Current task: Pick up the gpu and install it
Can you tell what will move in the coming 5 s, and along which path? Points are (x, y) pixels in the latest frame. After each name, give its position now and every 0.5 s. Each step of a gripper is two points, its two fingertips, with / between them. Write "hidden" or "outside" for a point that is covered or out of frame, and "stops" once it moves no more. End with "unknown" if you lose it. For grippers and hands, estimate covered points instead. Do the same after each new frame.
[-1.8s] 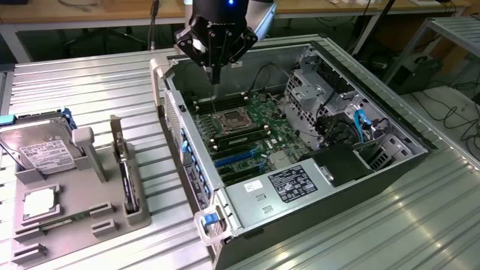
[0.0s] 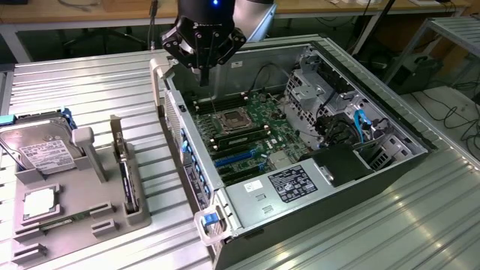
gripper: (203, 82)/(203, 82) (202, 83)/(201, 83) (200, 83)/(199, 83) (197, 83)/(197, 84) (196, 84)/(196, 84) (195, 84)/(194, 84) (193, 84)/(193, 84) (191, 85)/(191, 85) (189, 85)/(189, 85) (187, 86)/(187, 86) (185, 86)/(185, 86)

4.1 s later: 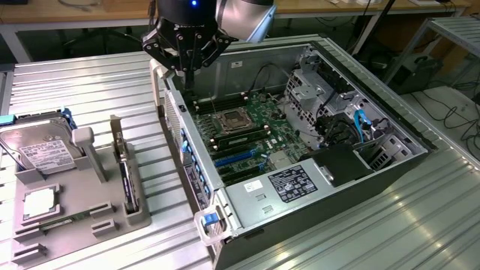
gripper: (189, 85)/(189, 85) (186, 86)/(186, 86) (185, 87)/(184, 87) (182, 88)/(181, 88) (180, 88)/(180, 88) (178, 89)/(178, 89) (176, 89)/(176, 89) (174, 90)/(174, 90) (173, 90)/(172, 90) (171, 91)/(170, 91) (168, 92)/(168, 92)

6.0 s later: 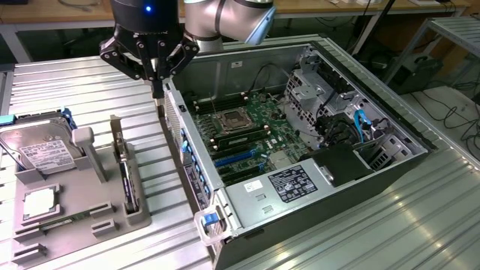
gripper: (159, 95)/(158, 95) (152, 96)/(152, 96) (147, 98)/(146, 98) (140, 100)/(140, 100) (133, 102)/(133, 102) (126, 104)/(125, 104) (119, 106)/(119, 106) (111, 107)/(111, 107) (103, 109)/(102, 109) stops

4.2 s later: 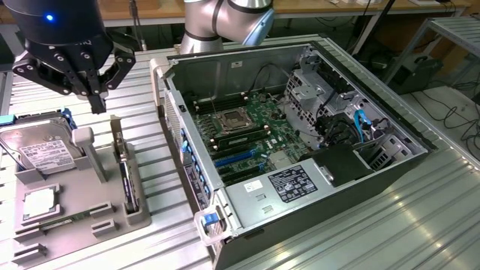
gripper: (100, 110)/(100, 110) (100, 110)/(99, 110) (99, 110)/(99, 110) (99, 110)/(99, 110) (106, 109)/(93, 111) (113, 107)/(85, 111) (121, 106)/(74, 113) (122, 109)/(76, 117) (122, 111)/(77, 119) (123, 113)/(78, 121) (124, 116)/(79, 123)

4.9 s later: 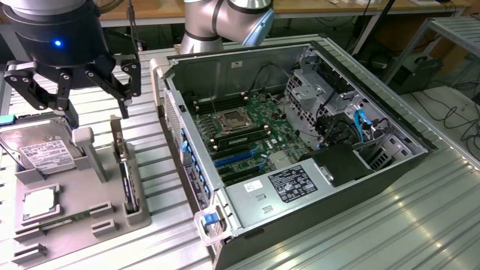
gripper: (123, 115)/(79, 123) (124, 119)/(80, 126) (125, 123)/(81, 131) (126, 127)/(83, 135) (128, 134)/(84, 143) (128, 137)/(85, 146) (128, 137)/(85, 148) (129, 138)/(85, 148) (129, 138)/(85, 148) stops

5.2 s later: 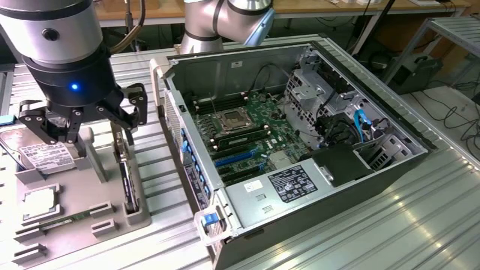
gripper: (129, 143)/(86, 153) (129, 145)/(87, 155) (129, 147)/(88, 157) (129, 150)/(88, 160) (130, 152)/(89, 162) (130, 154)/(90, 164) (131, 156)/(91, 166) (132, 157)/(92, 167) (133, 159)/(94, 169) stops

